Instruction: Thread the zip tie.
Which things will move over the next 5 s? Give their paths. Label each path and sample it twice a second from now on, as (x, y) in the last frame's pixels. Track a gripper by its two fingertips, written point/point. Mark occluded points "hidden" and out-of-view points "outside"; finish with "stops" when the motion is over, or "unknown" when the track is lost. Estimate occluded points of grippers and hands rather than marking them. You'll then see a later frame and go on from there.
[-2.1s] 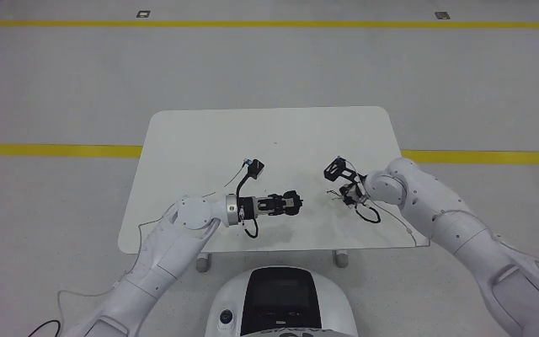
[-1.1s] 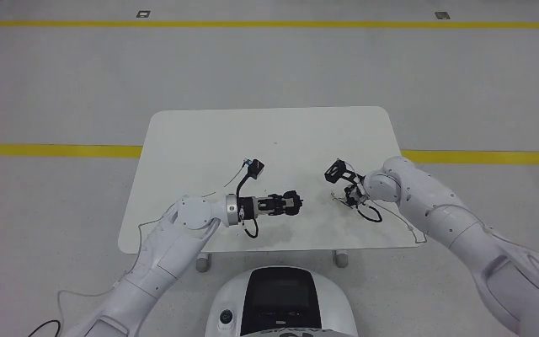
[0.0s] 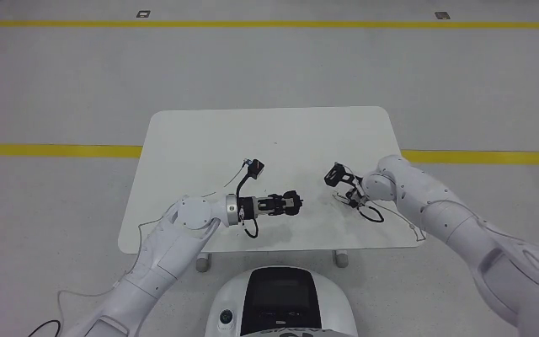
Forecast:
black zip tie: (345, 200) (345, 200) (346, 200) (347, 200) (347, 200) (347, 200) (347, 200) (347, 200) (346, 200) (345, 194) (342, 181)
robot's right gripper: (349, 202)/(349, 202) (349, 199)/(349, 199) (350, 201)/(350, 201) (349, 201)/(350, 200) (346, 204)/(347, 203) (344, 207)/(347, 204) (342, 206)/(347, 200) (343, 207)/(347, 201) (344, 203)/(345, 203) (344, 197)/(344, 197) (339, 179)/(339, 179)

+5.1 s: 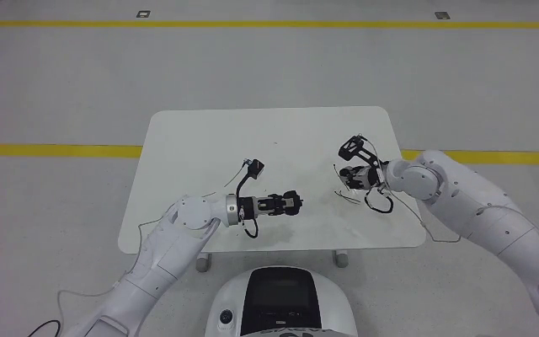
black zip tie: (341, 178) (332, 151) (322, 155) (324, 151) (327, 152) (327, 168) (319, 179) (316, 185) (316, 187) (315, 188) (313, 190)
robot's right gripper: (339, 179)/(339, 179) (330, 152)/(330, 152) (320, 157)/(321, 157) (327, 146)/(327, 146) (323, 150)/(323, 149) (325, 171)/(325, 171) (318, 179)/(318, 179) (313, 187)/(313, 187) (314, 188)/(315, 188) (313, 189)/(313, 189) (310, 192)/(311, 191)

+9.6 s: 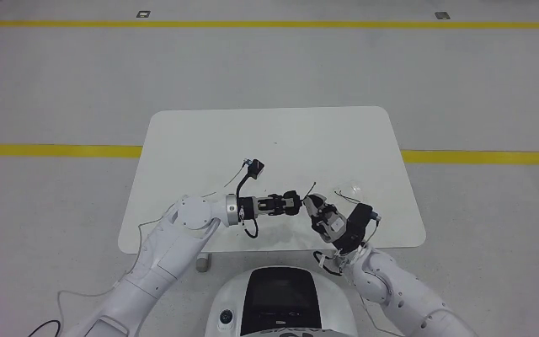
black zip tie: (307, 195) (306, 196) (307, 198) (310, 198) (302, 191) (291, 181) (291, 182) (293, 182) (296, 183) (299, 183) (307, 184)
black zip tie: (296, 201) (296, 201) (296, 201) (296, 201) (290, 196) (282, 189) (281, 189) (285, 190) (288, 190) (291, 191) (299, 192)
robot's left gripper: (300, 202)/(300, 201) (300, 202)/(300, 201) (300, 202)/(300, 201) (300, 202)/(300, 201) (293, 196)/(293, 196) (285, 188)/(285, 188) (285, 188)/(284, 188) (285, 188)/(284, 188) (285, 188)/(284, 188) (294, 191)/(294, 191) (301, 192)/(301, 191)
robot's right gripper: (304, 196)/(305, 196) (304, 197)/(304, 197) (303, 198)/(306, 195) (296, 222)/(322, 190) (303, 210)/(325, 187) (306, 197)/(316, 189) (309, 190)/(313, 192) (341, 187)/(321, 207) (343, 206)/(317, 226) (355, 196)/(320, 220) (352, 194)/(315, 220)

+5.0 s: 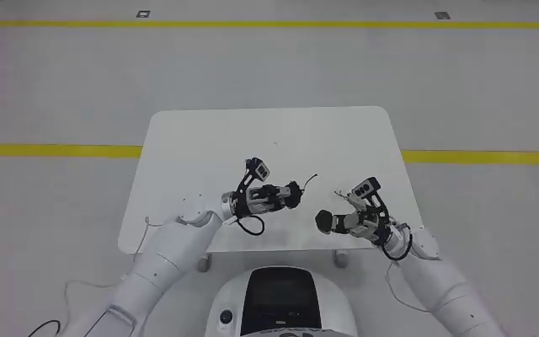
black zip tie: (307, 184) (313, 188) (315, 189) (315, 190) (315, 190) (315, 190) (315, 190) (316, 190) (319, 191) stops
robot's left gripper: (301, 192)/(301, 191) (308, 198)/(308, 198) stops
robot's right gripper: (352, 194)/(315, 220) (349, 191)/(311, 216) (328, 197)/(307, 212) (324, 198)/(307, 208) (321, 199)/(309, 206) (318, 198)/(309, 203) (316, 198)/(308, 203) (315, 198)/(311, 200) stops

